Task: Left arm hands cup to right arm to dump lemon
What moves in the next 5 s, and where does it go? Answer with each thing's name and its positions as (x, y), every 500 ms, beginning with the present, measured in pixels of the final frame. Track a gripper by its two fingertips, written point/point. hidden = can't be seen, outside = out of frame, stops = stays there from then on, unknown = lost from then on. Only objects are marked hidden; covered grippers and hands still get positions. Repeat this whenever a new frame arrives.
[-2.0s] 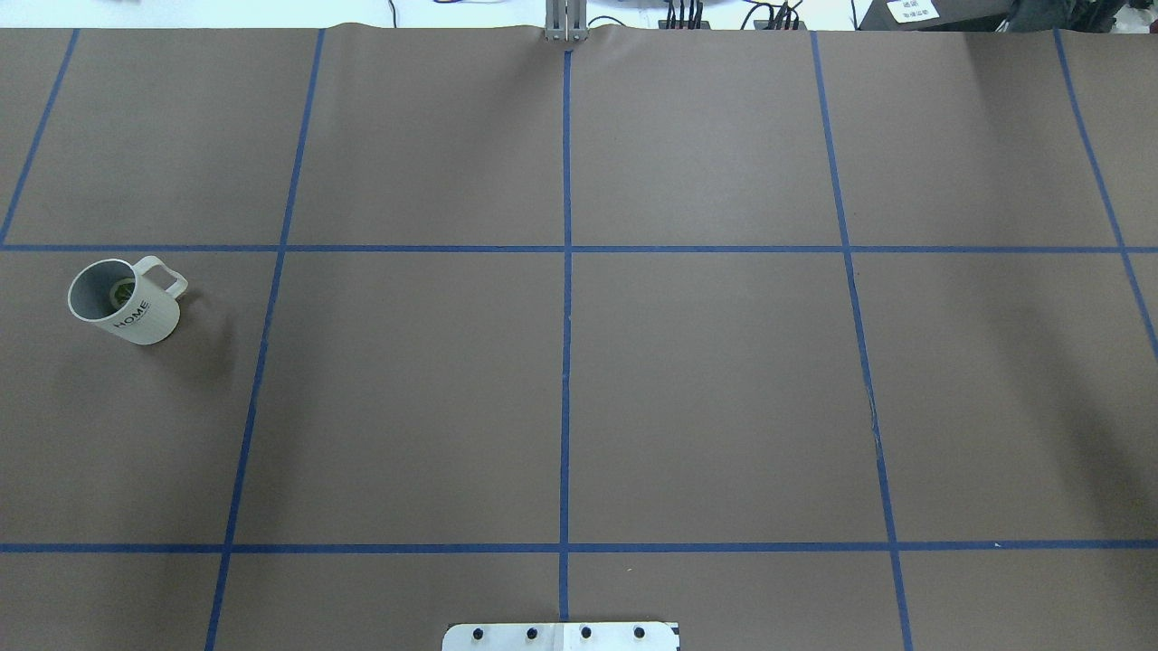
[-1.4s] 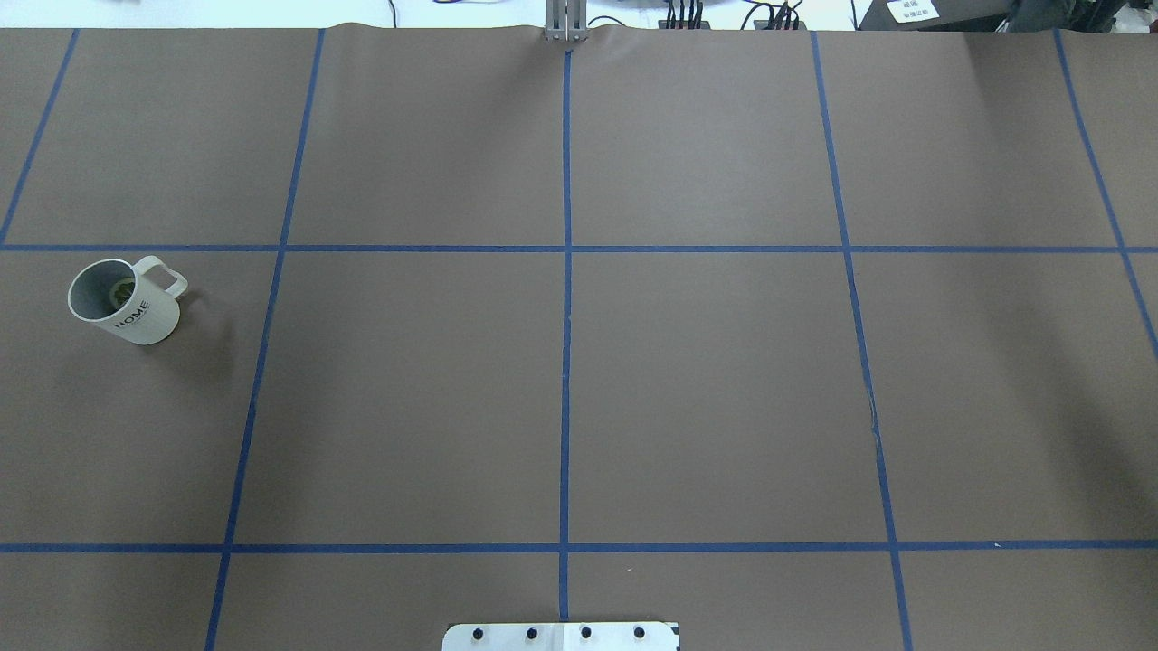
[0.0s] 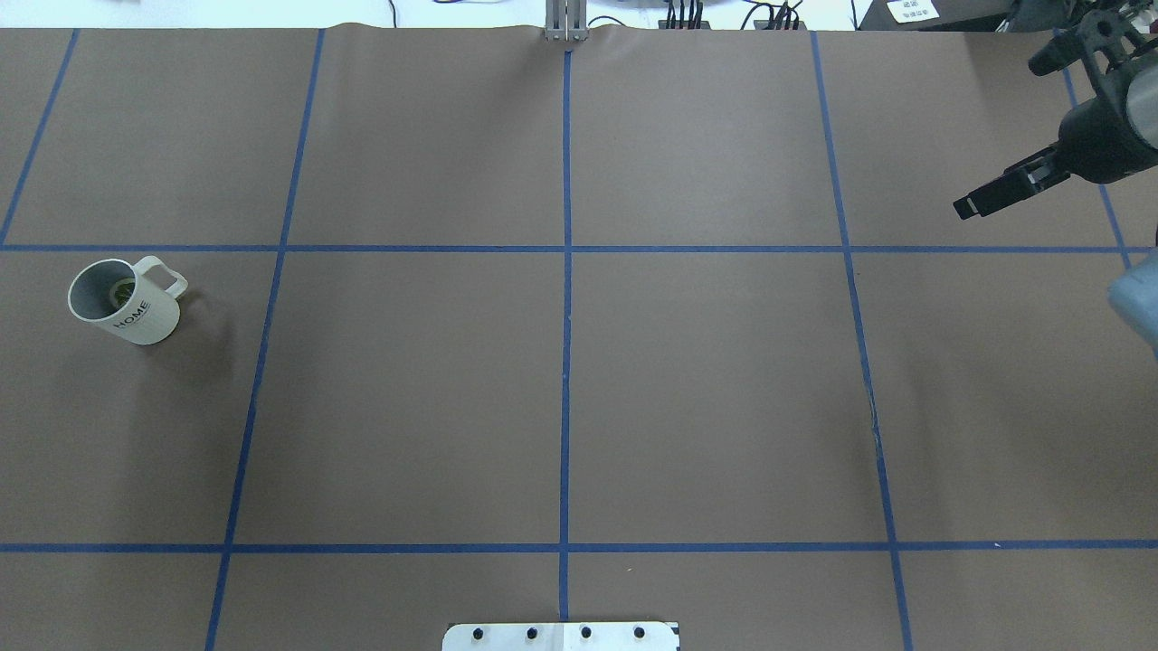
white mug: (128, 300) (128, 300) (129, 300) (139, 298) (150, 271) (224, 165) (305, 104) (424, 77) (489, 90) (537, 117) (571, 155)
lemon slice: (123, 293) (123, 293) (123, 293) (133, 291) (144, 264) (215, 160) (292, 98) (410, 69) (473, 84) (521, 112) (553, 152)
robot's left gripper: outside (5, 260)/(68, 263) (59, 284)/(113, 288) (98, 294)/(100, 294) (104, 268)/(106, 269) (173, 174)/(176, 173) (297, 91)/(300, 89) (401, 98)/(403, 95) (468, 115)/(470, 112) (499, 141)/(501, 139) (525, 175)/(528, 173)
robot's right gripper: (960, 211)/(1015, 180) (942, 214)/(998, 182) (940, 214)/(996, 182) (939, 213)/(996, 180) (916, 186)/(973, 149) (839, 167)/(892, 120) (743, 152)/(793, 99) (658, 172)/(710, 113) (570, 204)/(629, 147) (556, 214)/(617, 157) (556, 213)/(618, 157)

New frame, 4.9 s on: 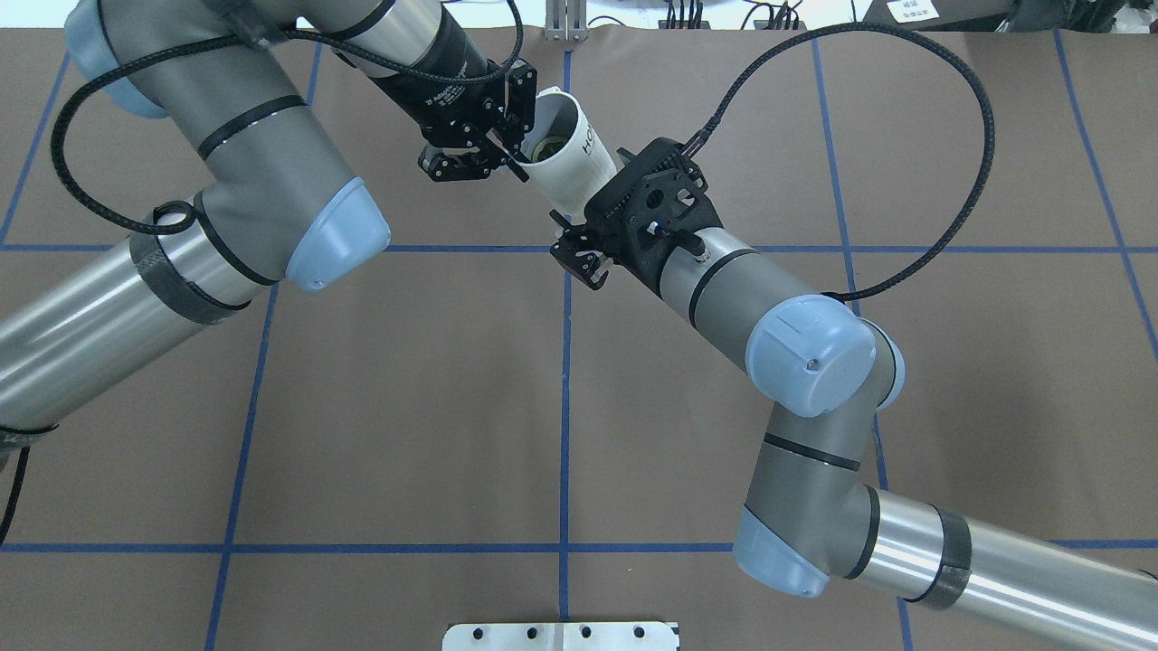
white mug: (570, 154) (577, 161) (585, 159) (588, 160) (592, 162) (599, 164) (638, 142) (712, 107) (839, 95) (1025, 156) (1116, 226)
lemon slice: (552, 150) (561, 160) (570, 163) (575, 164) (582, 166) (591, 170) hidden hidden hidden hidden hidden
robot's left gripper: (523, 170)/(525, 168) (531, 183)/(533, 181) (546, 185)/(548, 183) (554, 187)/(556, 184) (551, 191)/(564, 177) (485, 166)/(553, 100) (358, 124)/(425, 70) (247, 127)/(315, 97) (138, 118)/(207, 124) (115, 117)/(187, 132) (116, 116)/(189, 131)
robot's right gripper: (556, 213)/(618, 157) (560, 210)/(621, 154) (561, 209)/(623, 153) (560, 209)/(623, 154) (565, 207)/(621, 157) (577, 210)/(633, 161) (610, 198)/(667, 156) (685, 158)/(744, 123) (811, 139)/(874, 107) (964, 202)/(1032, 169) (1085, 251)/(1145, 227)

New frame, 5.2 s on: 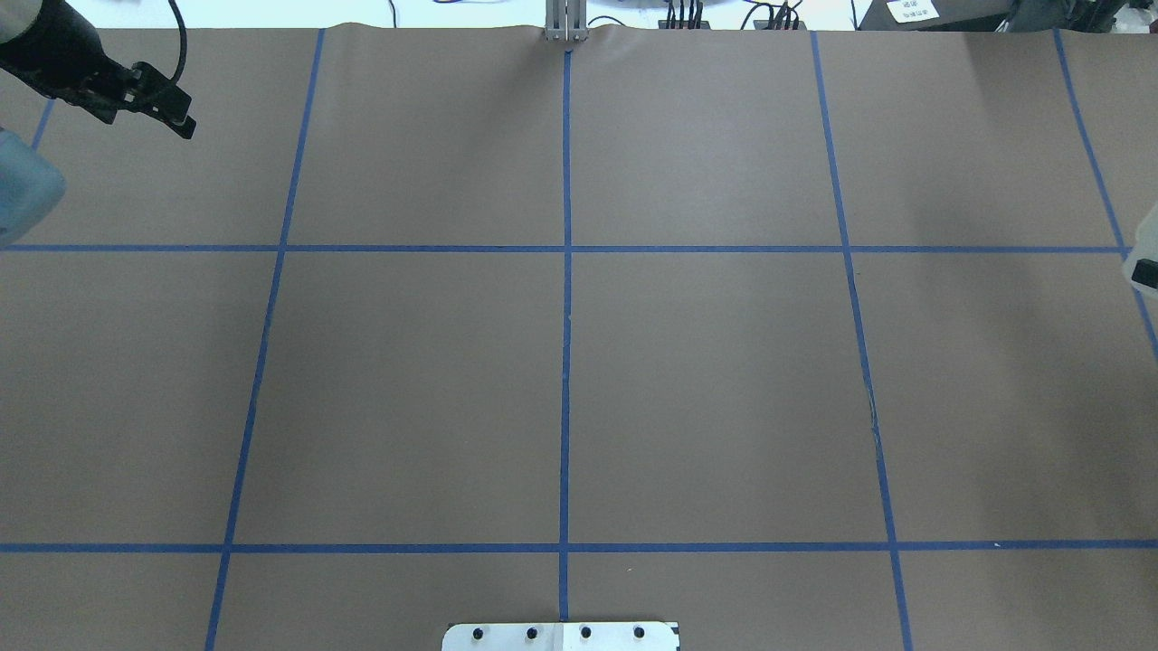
robot's right gripper: (1132, 265)/outside outside outside outside outside outside outside outside outside outside outside

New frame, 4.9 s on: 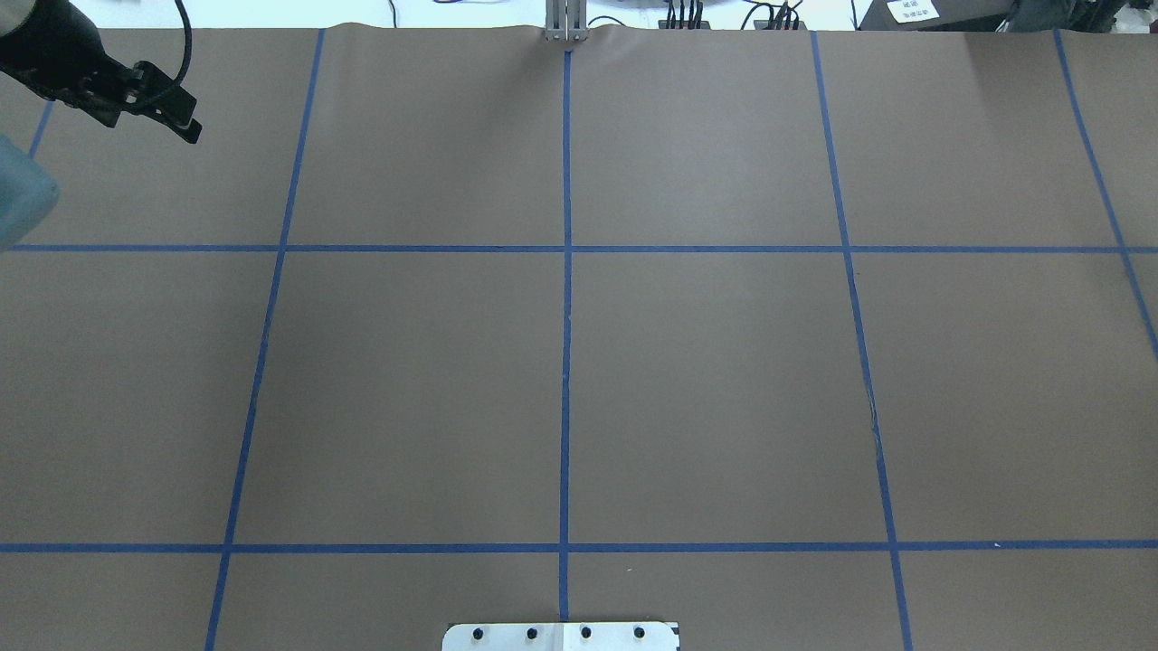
white mug: hidden hidden hidden hidden (1104, 186) (954, 106) (787, 82) (651, 115) (588, 139) (572, 143) (568, 143)
robot's left gripper: (120, 120)/(195, 135) (123, 125)/(197, 140) (123, 131)/(198, 147) (127, 137)/(201, 152) (135, 141)/(209, 155) (197, 155)/(273, 155) (319, 124)/(394, 95) (396, 90)/(463, 44) (461, 97)/(525, 45) (497, 135)/(558, 89) (525, 142)/(551, 123)
robot's right gripper: outside outside outside outside (1116, 191)/outside (920, 131)/(970, 95) (754, 128)/(810, 93) (631, 156)/(690, 124) (566, 183)/(624, 154) (552, 183)/(611, 155) (549, 182)/(608, 153)

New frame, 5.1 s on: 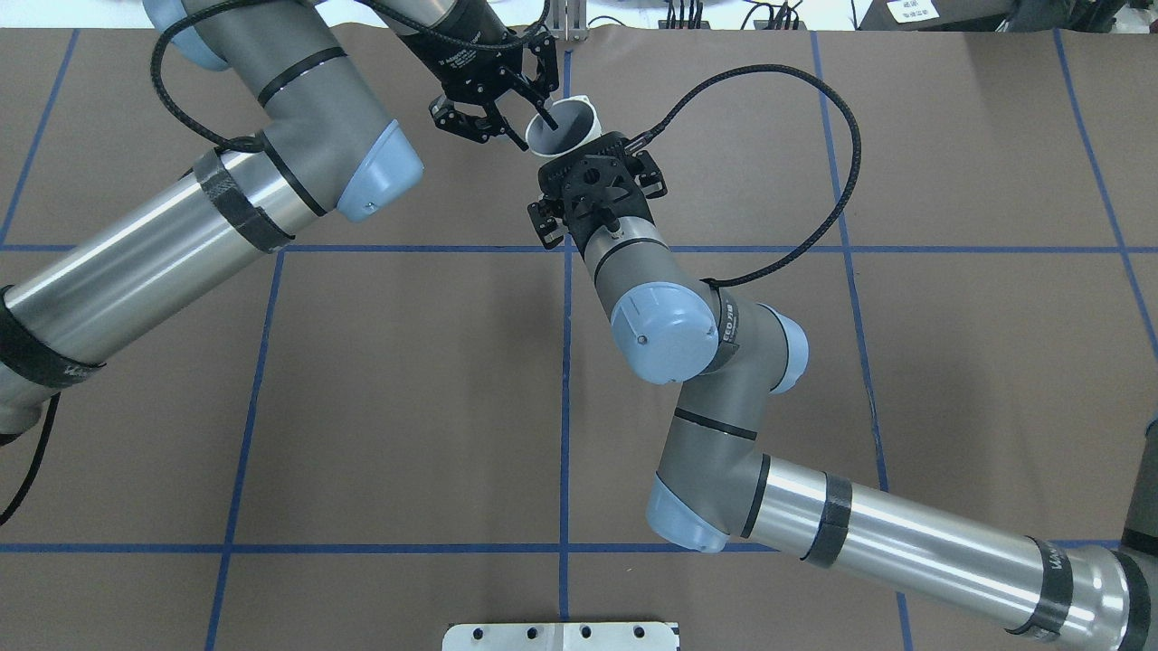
robot's left gripper: (525, 143)/(550, 124) (527, 146)/(550, 129) (525, 142)/(548, 125) (525, 146)/(548, 129) (523, 152)/(546, 135) (528, 159)/(549, 144) (537, 156)/(541, 154) (538, 155)/(540, 154) (538, 155)/(540, 154) (536, 152)/(538, 151) (502, 131)/(504, 130)
robot's right gripper: (549, 182)/(608, 153) (550, 181)/(609, 152) (556, 184)/(614, 155) (552, 182)/(611, 153) (552, 180)/(611, 151) (552, 180)/(611, 151) (554, 181)/(612, 150) (558, 185)/(622, 145) (571, 195)/(636, 154) (570, 226)/(636, 184) (591, 212)/(660, 168)

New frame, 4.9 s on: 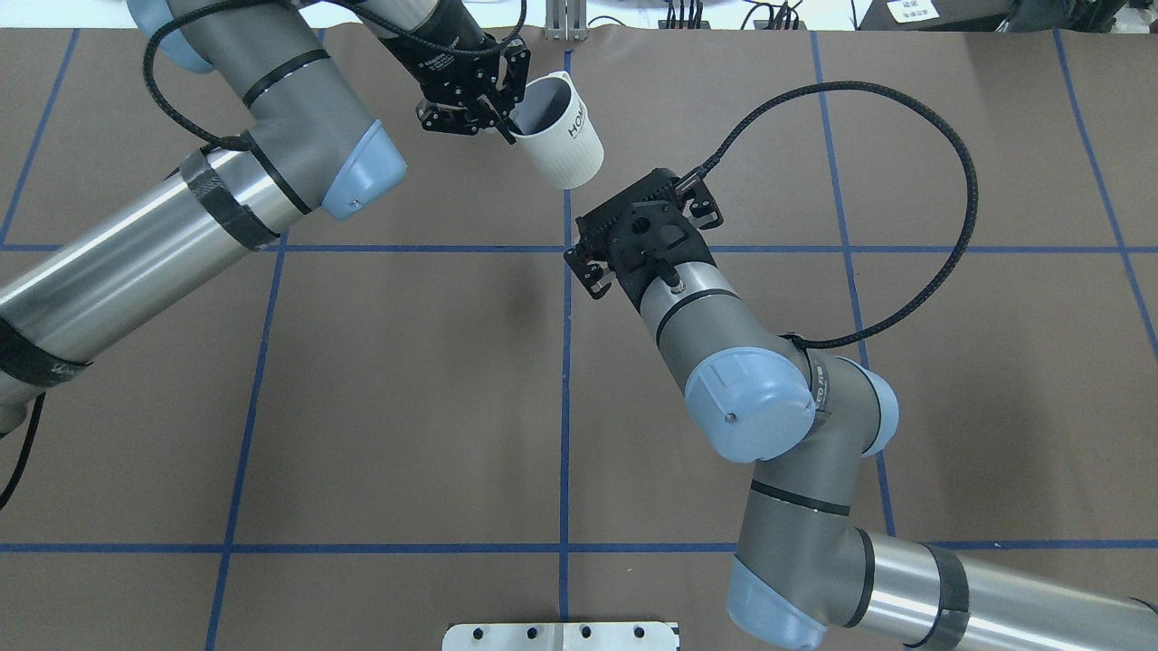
white mug: (557, 132) (514, 121) (487, 131) (387, 180) (210, 268) (157, 297) (142, 291) stops
robot's left gripper: (512, 135)/(514, 133) (466, 121)/(469, 120) (430, 134)/(432, 133) (320, 183)/(323, 183) (169, 248)/(172, 249) (110, 278)/(113, 278) (96, 268)/(100, 269) (46, 239)/(101, 251) outside/(6, 220) outside outside
robot's right gripper: (585, 219)/(654, 175) (648, 169)/(716, 127) (767, 126)/(838, 92) (871, 98)/(947, 64) (942, 72)/(1015, 44) (990, 67)/(1062, 50) (1027, 66)/(1097, 52) (1048, 78)/(1119, 63) (1135, 120)/outside outside outside

